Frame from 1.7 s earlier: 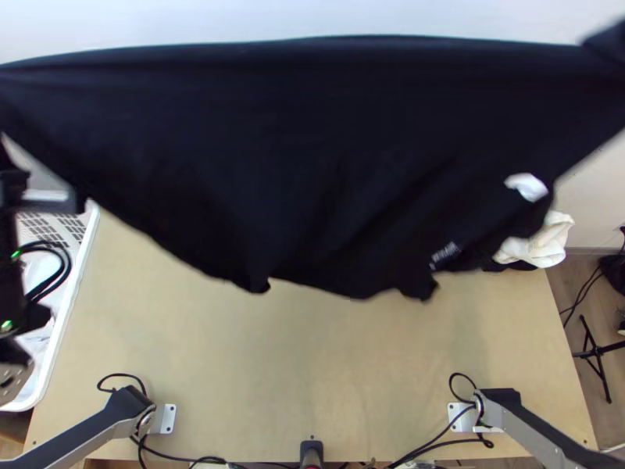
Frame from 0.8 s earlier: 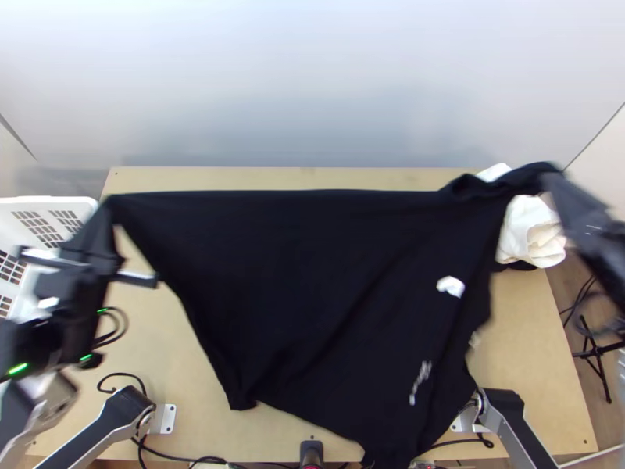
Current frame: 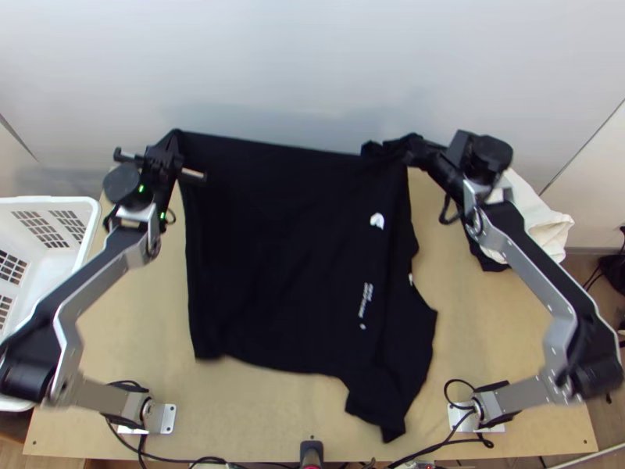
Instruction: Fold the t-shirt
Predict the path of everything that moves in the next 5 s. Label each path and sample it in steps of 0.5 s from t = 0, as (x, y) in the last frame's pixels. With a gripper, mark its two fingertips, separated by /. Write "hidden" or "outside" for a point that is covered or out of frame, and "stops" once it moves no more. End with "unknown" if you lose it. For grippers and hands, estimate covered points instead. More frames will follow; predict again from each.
black t-shirt: (308, 269) (310, 266) (312, 268) (317, 282) stops
robot's left gripper: (175, 129)/(175, 129) (174, 125)/(174, 125) (178, 174)/(178, 174) (195, 217)/(195, 217) (173, 228)/(200, 248) (163, 261)/(188, 285) (193, 284)/(212, 312) (200, 290)/(215, 319) (208, 294)/(208, 294) (205, 291)/(205, 291) (204, 289)/(204, 289)
robot's right gripper: (413, 134)/(414, 134) (413, 129)/(413, 129) (414, 191)/(415, 191) (399, 261)/(400, 261) (386, 274)/(417, 264) (381, 314)/(410, 296) (382, 350)/(407, 326) (383, 355)/(408, 332) (382, 352)/(407, 330) (382, 383)/(403, 357) (386, 416)/(399, 381)

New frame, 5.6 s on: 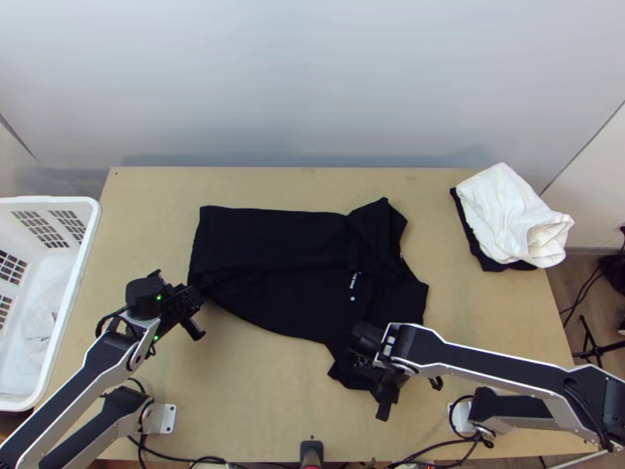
black t-shirt: (317, 282) (317, 269) (316, 258) (314, 251) (311, 244) (307, 242) (301, 241) (303, 241) (304, 241) stops
robot's left gripper: (202, 286)/(202, 286) (192, 272)/(192, 272) (174, 245)/(174, 245) (178, 219)/(178, 219) (172, 210)/(191, 230) (143, 187)/(171, 208) (146, 192)/(176, 210) (161, 201)/(186, 203) (165, 235)/(184, 228) (189, 237)/(205, 229) (221, 223)/(222, 222)
robot's right gripper: (380, 392)/(382, 384) (382, 326)/(382, 326) (398, 249)/(398, 248) (396, 195)/(396, 195) (389, 198)/(392, 194) (392, 196)/(416, 168) (388, 213)/(416, 183) (381, 234)/(409, 206) (383, 244)/(411, 216) (386, 245)/(415, 217) (390, 244)/(421, 217)

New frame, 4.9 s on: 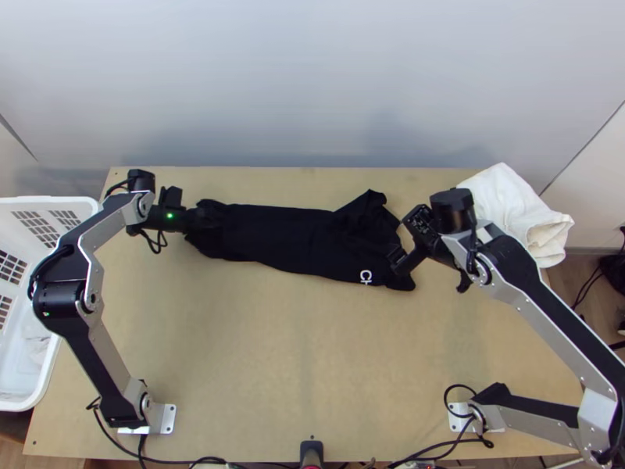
black t-shirt: (305, 241) (321, 241) (338, 240) (350, 242) (352, 244) (353, 244) (352, 244) (345, 236) (360, 220) (415, 174) (503, 132)
robot's left gripper: (215, 226)/(219, 224) (241, 204)/(242, 204) (304, 200)/(304, 200) (368, 223)/(370, 223) (386, 209)/(410, 208) (328, 189)/(350, 190) (281, 188)/(305, 193) (269, 186)/(295, 192) (252, 188)/(277, 193) (226, 197)/(252, 200) (219, 204)/(244, 207)
robot's right gripper: (389, 244)/(420, 217) (393, 243)/(426, 219) (408, 252)/(444, 231) (429, 259)/(468, 243) (431, 274)/(469, 261) (412, 276)/(444, 274) (390, 260)/(410, 274) (372, 242)/(379, 249) (388, 213)/(391, 215) (433, 149)/(436, 150) (535, 77)/(537, 79)

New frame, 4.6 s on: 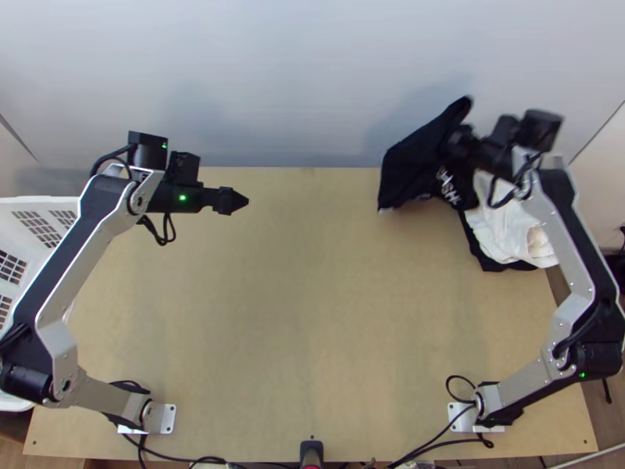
black t-shirt: (428, 163) (521, 125) (539, 135) (524, 165) (514, 189) (510, 203) (511, 206) stops
robot's left gripper: (224, 198)/(250, 201) (217, 205)/(242, 208) (213, 221)/(238, 224) (210, 233)/(235, 236) (208, 246)/(232, 250) (204, 256)/(229, 259) (198, 263)/(223, 265) (184, 267)/(210, 268) (132, 250)/(161, 248) (107, 256)/(142, 254) (115, 276)/(152, 276)
robot's right gripper: (446, 135)/(449, 137) (555, 67)/(558, 69) (564, 96)/(567, 99) (572, 126)/(576, 128) (538, 202)/(541, 203) (532, 233)/(535, 234) (522, 238)/(545, 247) (530, 243)/(561, 256) (505, 252)/(539, 259) (454, 237)/(493, 230) (449, 250)/(489, 245)

